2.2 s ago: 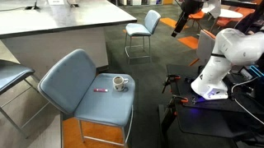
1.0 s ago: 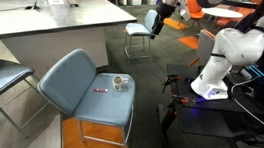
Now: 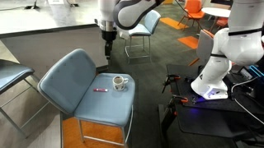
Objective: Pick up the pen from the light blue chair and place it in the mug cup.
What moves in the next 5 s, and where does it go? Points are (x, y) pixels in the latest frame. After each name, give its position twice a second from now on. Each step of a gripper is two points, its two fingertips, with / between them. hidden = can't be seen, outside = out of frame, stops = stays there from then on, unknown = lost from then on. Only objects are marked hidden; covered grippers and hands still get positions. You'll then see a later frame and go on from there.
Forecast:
gripper: (110, 50)/(109, 59) (98, 59)/(96, 67) (97, 71)/(94, 79) (100, 75)/(98, 83) (103, 82)/(100, 90) (105, 83)/(103, 90) (105, 83)/(103, 90) (105, 84)/(103, 91) (105, 83)/(103, 90) (103, 83)/(101, 91) (105, 86)/(103, 94)

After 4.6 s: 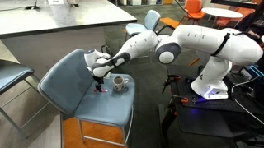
pink marker pen: (100, 90) (100, 90) (101, 91) (102, 91) (105, 87) (111, 80) (118, 73) (121, 73) (121, 76) (121, 80) (120, 83)
gripper: (103, 84)/(101, 91) (105, 87)/(103, 94) (105, 89)/(104, 93) (106, 90)/(106, 92) (108, 87)/(108, 89) (114, 80)/(113, 82) (122, 71)/(122, 72) (125, 69)/(126, 71) (126, 72)/(126, 74) (122, 75)/(123, 78) (114, 73)/(116, 80)

